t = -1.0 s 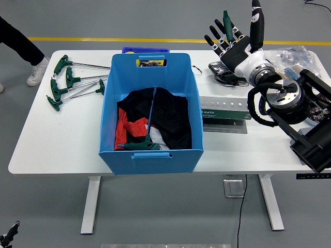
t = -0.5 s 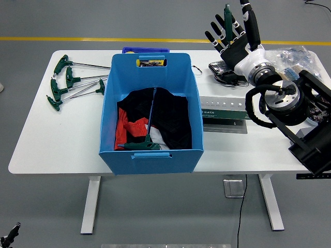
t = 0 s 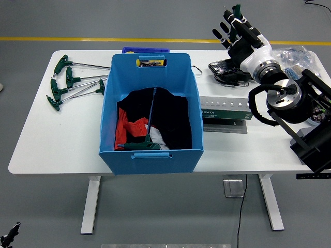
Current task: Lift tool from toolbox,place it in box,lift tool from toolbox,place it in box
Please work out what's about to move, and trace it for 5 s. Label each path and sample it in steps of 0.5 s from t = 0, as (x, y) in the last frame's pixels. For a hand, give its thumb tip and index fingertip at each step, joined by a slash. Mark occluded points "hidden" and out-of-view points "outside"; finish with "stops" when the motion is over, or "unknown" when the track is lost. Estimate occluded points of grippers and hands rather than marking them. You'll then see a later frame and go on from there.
green T-handle hex key: (235, 23) (233, 28) (229, 44) (205, 81) (163, 109) (148, 110) (154, 104) (155, 109) (159, 131) (160, 137) (160, 137)
right robot hand: (227, 12)/(234, 8) (229, 20)/(233, 14) (228, 46)/(228, 36) (210, 90)/(207, 79) (175, 118)/(170, 105) (159, 117)/(152, 102) (161, 108)/(152, 94) (164, 111)/(154, 99) (164, 119)/(147, 94) (165, 118)/(144, 86) (173, 78)/(171, 40)

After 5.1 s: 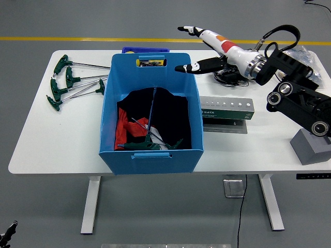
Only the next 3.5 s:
right robot hand: (175, 69)/(178, 28) (248, 20)/(251, 2) (296, 18)/(288, 10) (318, 32)/(302, 27) (327, 46)/(315, 41) (330, 56)/(325, 50) (330, 58)/(328, 51) (330, 60)/(329, 53)
left robot hand: (16, 222)/(9, 247) (17, 226)/(10, 247) (18, 227)/(10, 247) (18, 226)/(11, 247) (20, 224)/(13, 247) (21, 223)/(15, 247) stops

